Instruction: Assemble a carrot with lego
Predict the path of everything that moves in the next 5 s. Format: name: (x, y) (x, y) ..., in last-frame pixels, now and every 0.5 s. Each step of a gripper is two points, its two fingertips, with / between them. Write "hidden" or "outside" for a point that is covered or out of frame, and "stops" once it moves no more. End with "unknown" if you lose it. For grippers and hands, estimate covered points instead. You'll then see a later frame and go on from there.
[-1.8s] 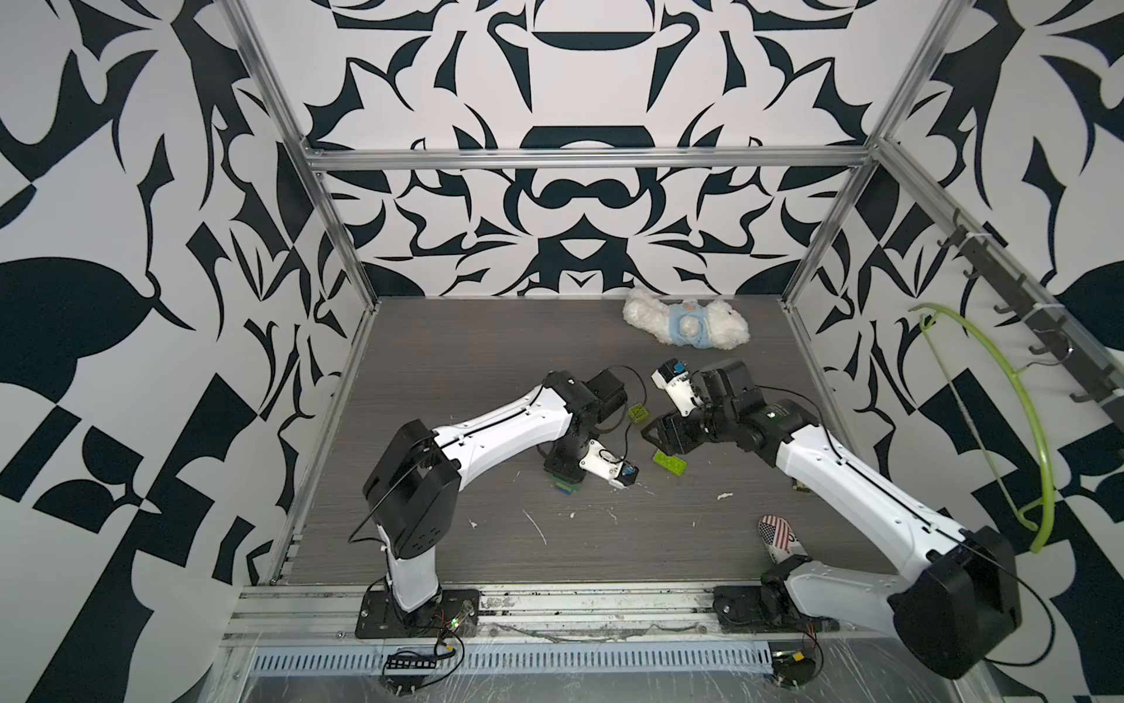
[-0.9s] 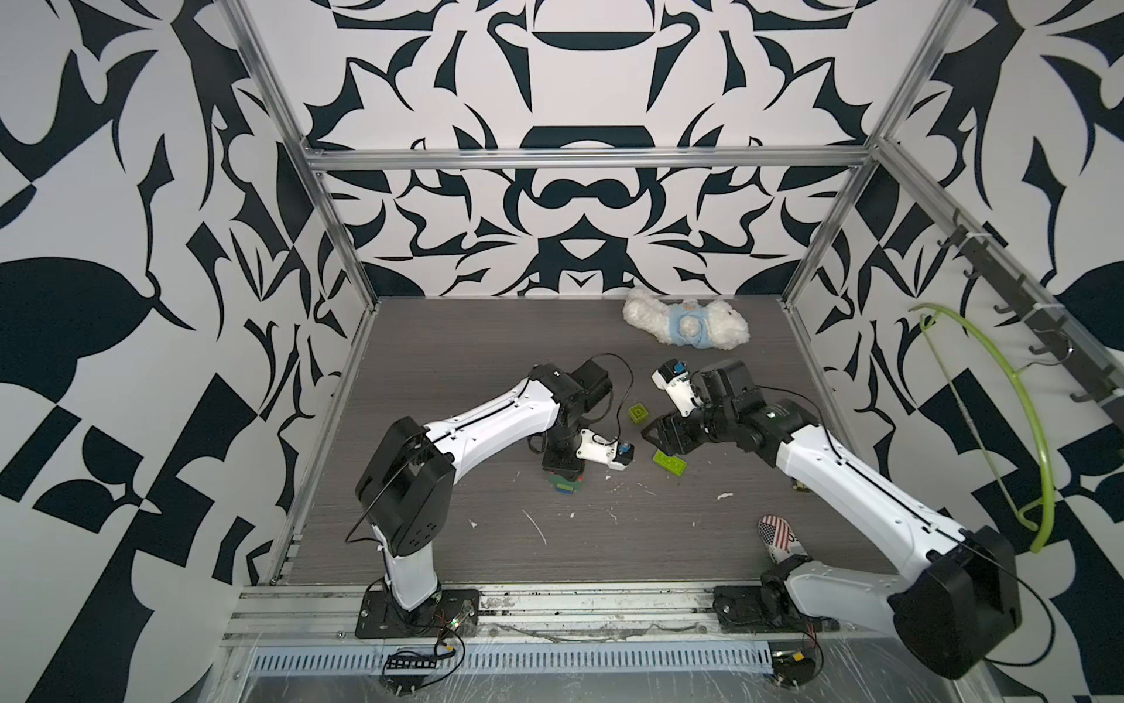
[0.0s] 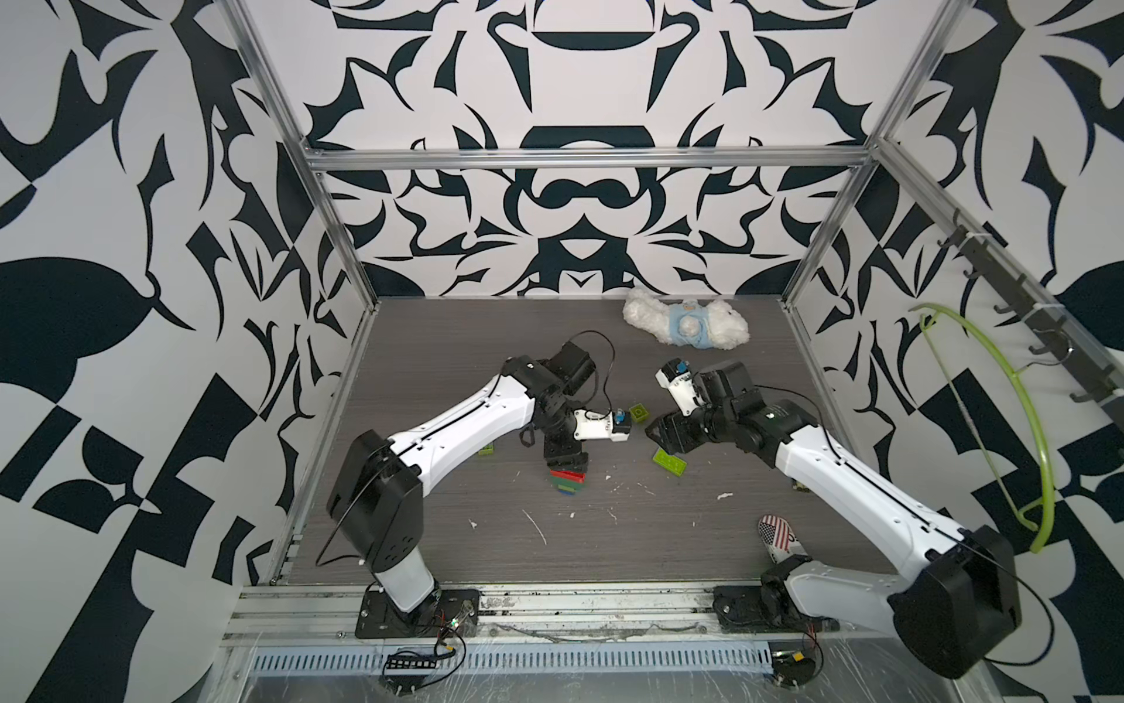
robot's left gripper: (582, 439)/(583, 471) (561, 382)/(583, 405) (499, 394)/(532, 393) (489, 394)/(525, 391) (491, 398)/(526, 395) (487, 398)/(523, 396) (476, 418)/(511, 409) (475, 422)/(509, 413) (469, 408)/(505, 399) (453, 403)/(489, 394) (451, 405)/(488, 396)
robot's right gripper: (647, 430)/(670, 419) (656, 425)/(684, 417) (648, 429)/(675, 418) (624, 412)/(647, 402) (626, 415)/(642, 407) (629, 412)/(640, 407) (631, 417)/(642, 412) (608, 450)/(618, 442) (576, 455)/(582, 442) (561, 467)/(567, 454) (561, 472)/(567, 458)

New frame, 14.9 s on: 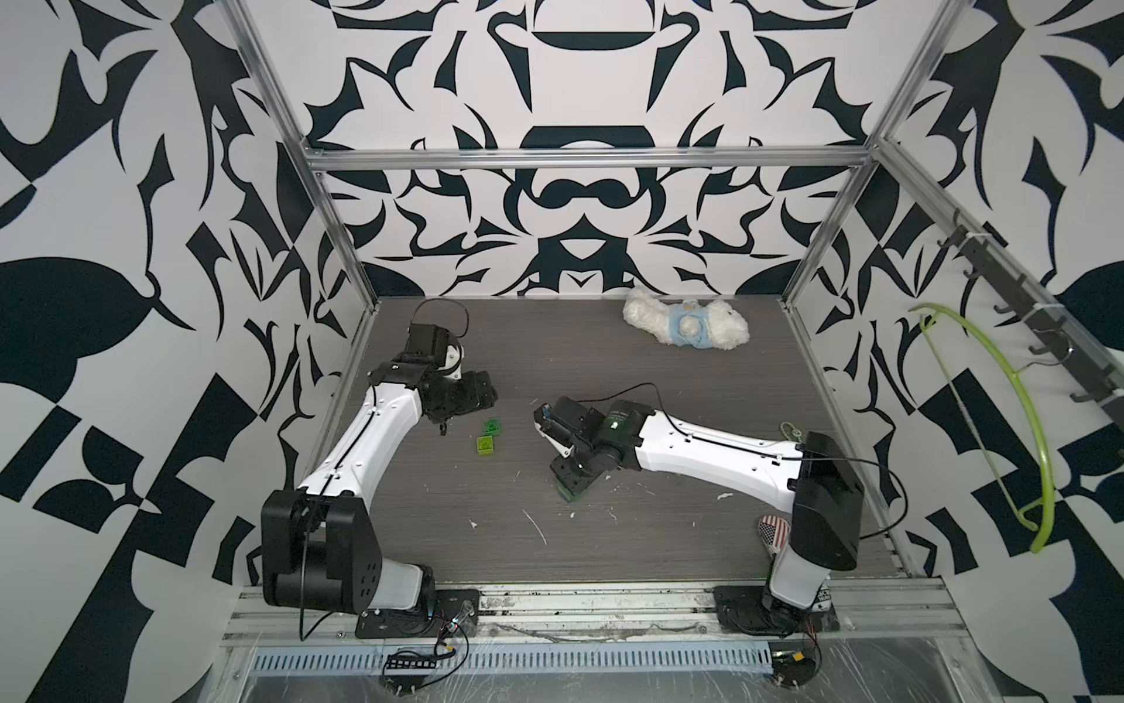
long lime lego brick: hidden hidden hidden hidden (669, 462) (669, 462) (669, 462) (669, 461) (665, 443) (647, 439) (628, 444)
robot's left gripper: (460, 407)/(495, 396) (460, 407)/(495, 396) (460, 407)/(495, 396) (460, 407)/(495, 396) (467, 400)/(501, 390) (486, 399)/(519, 390) (488, 395)/(520, 387) (488, 398)/(520, 390) (513, 458)/(539, 447) (535, 477)/(559, 467) (533, 485)/(558, 475)
robot's right gripper: (559, 476)/(570, 466) (559, 477)/(572, 468) (559, 480)/(572, 471) (559, 494)/(579, 474) (620, 435)/(648, 422) (660, 464)/(683, 445) (660, 468)/(675, 451) (663, 465)/(672, 454) (657, 446)/(666, 438) (651, 444)/(660, 436) (624, 449)/(632, 441)

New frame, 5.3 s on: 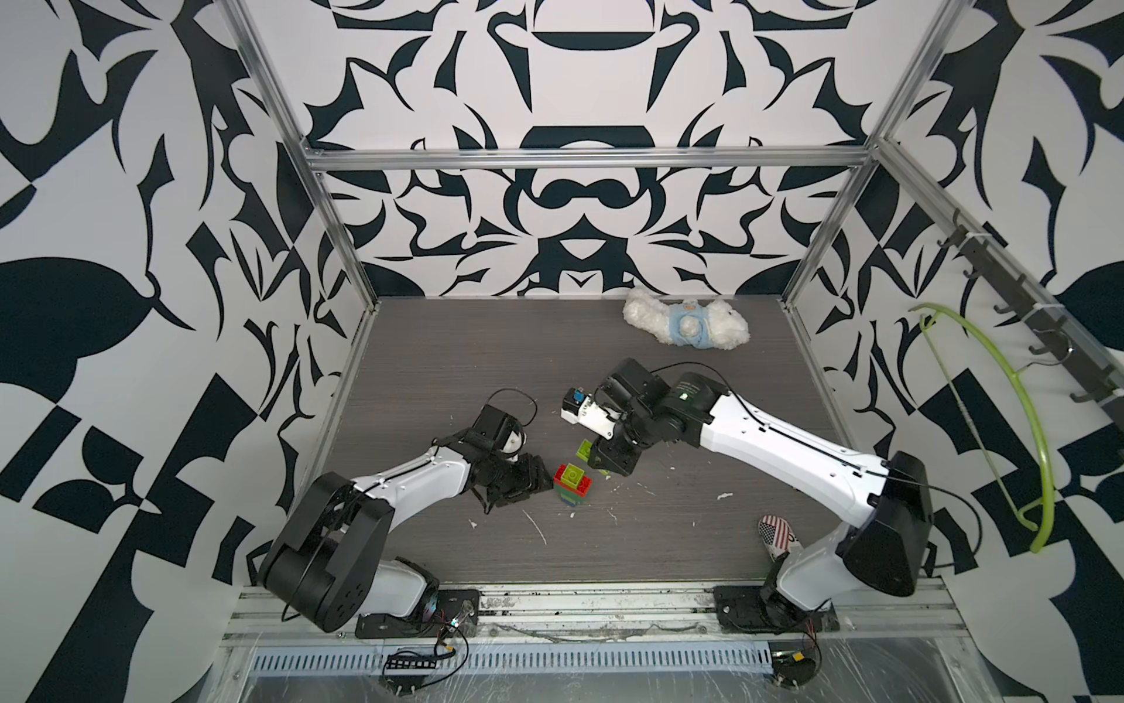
long lime lego brick: (594, 453) (573, 467) hidden hidden hidden hidden hidden (573, 473) stops
robot's left gripper: (528, 495)/(553, 486) (488, 457)/(515, 442) (486, 455)/(512, 440) (487, 455)/(513, 440) (487, 455)/(514, 440) (487, 454)/(514, 440) (487, 453)/(513, 439) stops
robot's right gripper: (589, 461)/(596, 449) (563, 475)/(570, 463) (566, 477)/(574, 464) (564, 478)/(572, 466) (564, 477)/(573, 465) (565, 479)/(574, 468) (561, 478)/(571, 466) (550, 475)/(569, 451) (560, 469)/(572, 454) stops

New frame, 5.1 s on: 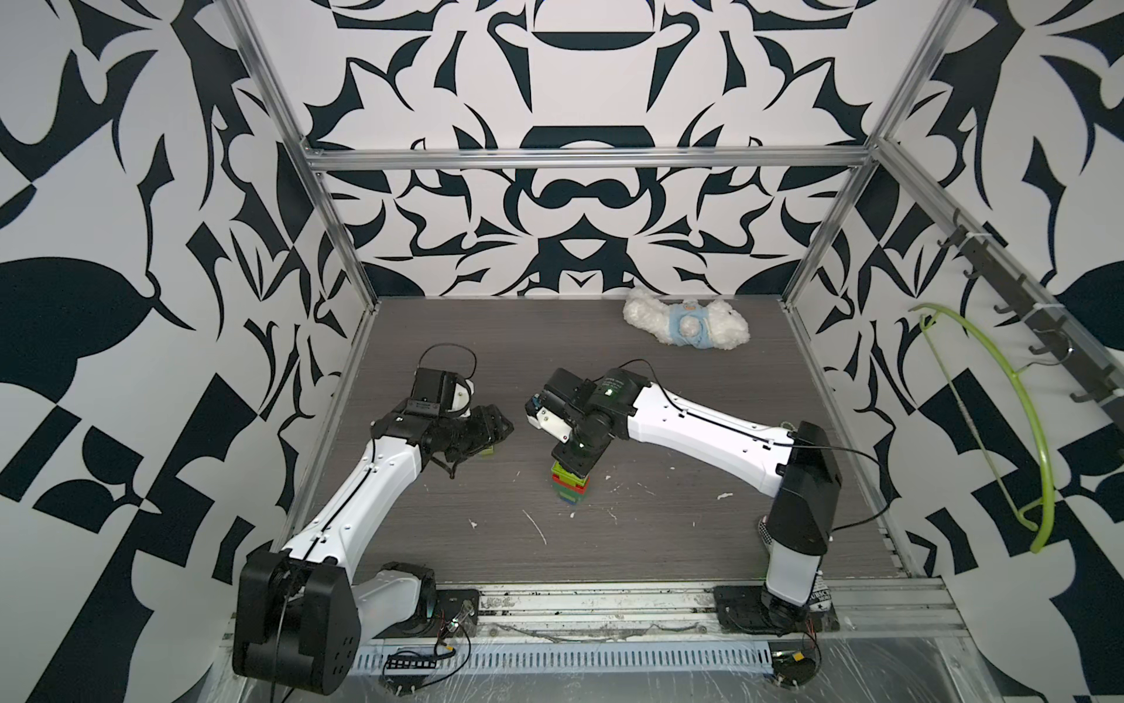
small lime lego brick: (485, 445) (485, 445) (485, 445) (485, 446) (498, 457) (538, 454) (589, 439) (610, 435) (612, 439) (613, 441) hidden
robot's left gripper: (485, 442)/(512, 428) (477, 429)/(505, 415) (462, 433)/(492, 422) (474, 446)/(498, 440) (486, 447)/(502, 443) (499, 446)/(516, 443) (585, 411)/(602, 412) (604, 433)/(629, 437) (543, 380)/(575, 376) (513, 391)/(545, 384) (513, 390)/(544, 384)
robot's right gripper: (562, 465)/(573, 452) (576, 439)/(591, 422) (601, 436)/(617, 421) (596, 430)/(612, 416) (598, 436)/(615, 422) (617, 421)/(635, 410) (685, 412)/(707, 411) (700, 424)/(721, 425) (630, 438)/(649, 427) (604, 442)/(619, 425) (609, 444)/(616, 433)

